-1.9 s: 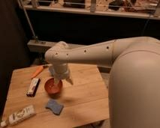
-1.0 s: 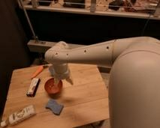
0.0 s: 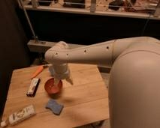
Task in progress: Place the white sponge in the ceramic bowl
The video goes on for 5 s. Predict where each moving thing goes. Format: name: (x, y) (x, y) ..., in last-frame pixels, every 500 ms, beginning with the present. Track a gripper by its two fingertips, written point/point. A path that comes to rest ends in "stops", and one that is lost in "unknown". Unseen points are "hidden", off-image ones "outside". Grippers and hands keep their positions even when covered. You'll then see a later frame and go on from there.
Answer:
robot's right gripper: (56, 84)/(71, 82) (55, 84)/(71, 82) (50, 88)/(65, 82) (49, 99)/(62, 89) (48, 104)/(59, 91) (47, 105)/(58, 92) (42, 113)/(53, 100) (46, 116)/(53, 101) (46, 117)/(54, 101) (48, 117)/(56, 102) (46, 115)/(55, 101)

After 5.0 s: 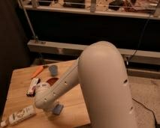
blue-grey sponge: (54, 107) (54, 107) (53, 108) (49, 107) (43, 99) (44, 92) (48, 88) (51, 85) (52, 85) (52, 86) (53, 87)
robot's right gripper: (46, 115)/(55, 101) (47, 115)/(56, 101) (50, 110)/(54, 103) (46, 105)/(46, 104) (39, 96)/(39, 95) (43, 88)/(43, 87) (47, 83)/(47, 82) (48, 84)/(52, 79) (47, 88)/(56, 76) (47, 90)/(56, 76) (46, 90)/(56, 76)

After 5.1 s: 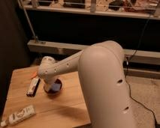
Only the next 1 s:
robot's right gripper: (46, 89)/(56, 75) (48, 87)/(58, 73) (52, 84)/(64, 72)

